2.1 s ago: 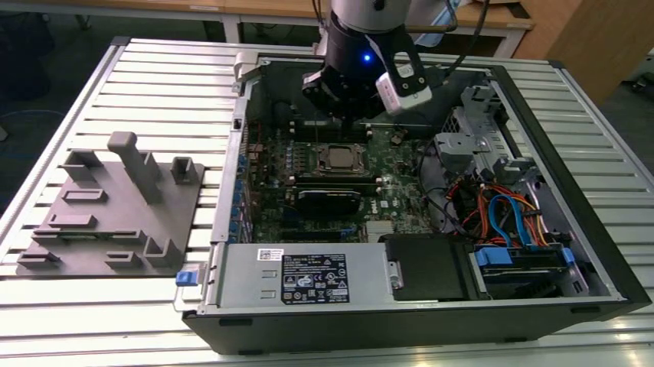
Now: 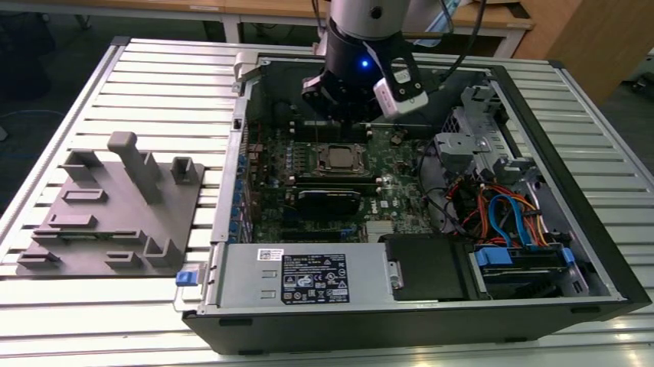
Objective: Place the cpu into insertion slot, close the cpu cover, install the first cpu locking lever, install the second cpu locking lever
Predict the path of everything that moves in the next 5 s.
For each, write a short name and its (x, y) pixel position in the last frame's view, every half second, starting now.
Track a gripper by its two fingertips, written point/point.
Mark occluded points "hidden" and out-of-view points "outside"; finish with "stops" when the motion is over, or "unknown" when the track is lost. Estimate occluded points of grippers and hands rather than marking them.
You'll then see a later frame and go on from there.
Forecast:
gripper: (343, 146)/(343, 146) (343, 148)/(342, 148) (343, 148)/(342, 148) (342, 148)/(342, 148) (341, 148)/(341, 148) (340, 150)/(340, 150) (338, 152)/(338, 152) (337, 152)/(337, 152) (335, 156)/(335, 156) stops

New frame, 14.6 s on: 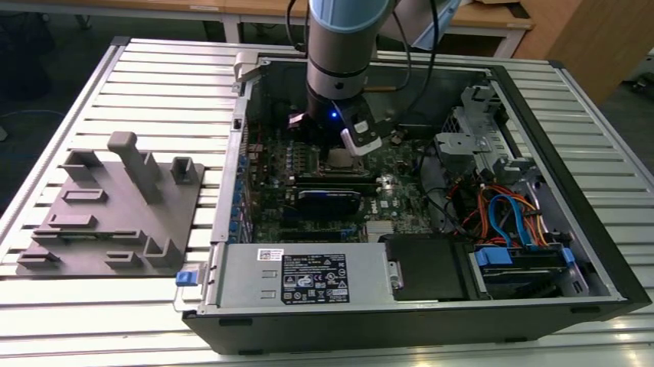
gripper: (324, 161)/(324, 161) (328, 161)/(327, 161) (332, 161)/(332, 161) (336, 161)/(336, 161) stops

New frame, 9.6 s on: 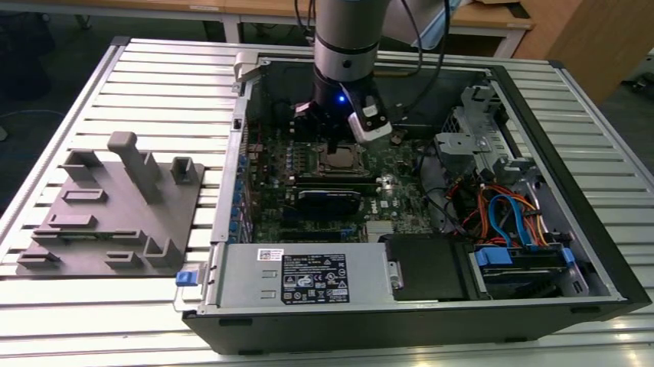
gripper: (332, 157)/(332, 157) (332, 155)/(332, 155) (327, 155)/(326, 155) (321, 155)/(321, 155) (318, 155)/(318, 155) (314, 155)/(314, 155) (311, 155)/(311, 155) (310, 154)/(310, 154) (310, 153)/(310, 153) (310, 150)/(310, 150) (310, 146)/(310, 146)

